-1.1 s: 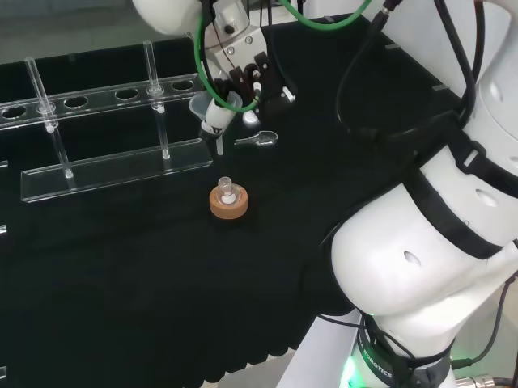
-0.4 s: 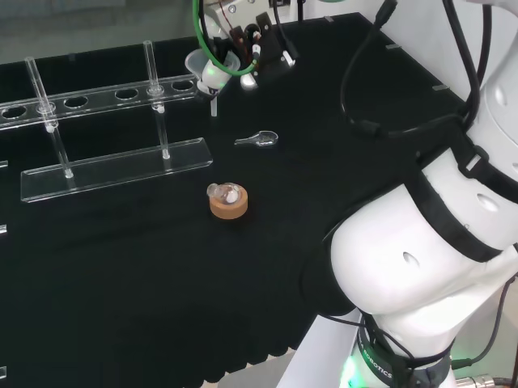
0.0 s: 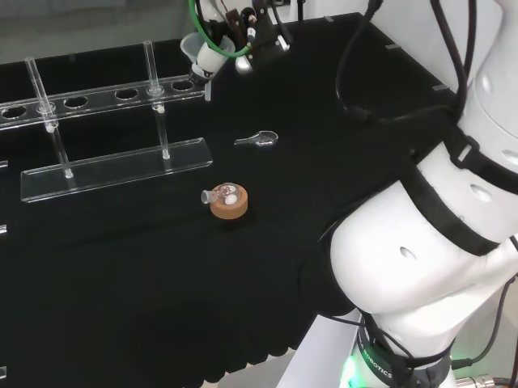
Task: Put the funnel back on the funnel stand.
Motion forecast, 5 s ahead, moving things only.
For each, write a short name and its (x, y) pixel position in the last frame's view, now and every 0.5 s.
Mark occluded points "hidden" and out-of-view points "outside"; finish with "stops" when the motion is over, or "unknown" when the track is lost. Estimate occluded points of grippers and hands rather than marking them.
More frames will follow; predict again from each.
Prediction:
translucent plastic funnel: (207, 58) (197, 45) (193, 38) (187, 41) (184, 48) (183, 60) (183, 64) (182, 73) (181, 78) stops
robot's hand: (213, 60) (201, 48) (198, 39) (189, 43) (188, 50) (187, 62) (179, 68) (174, 68) (173, 58) (184, 36) unknown

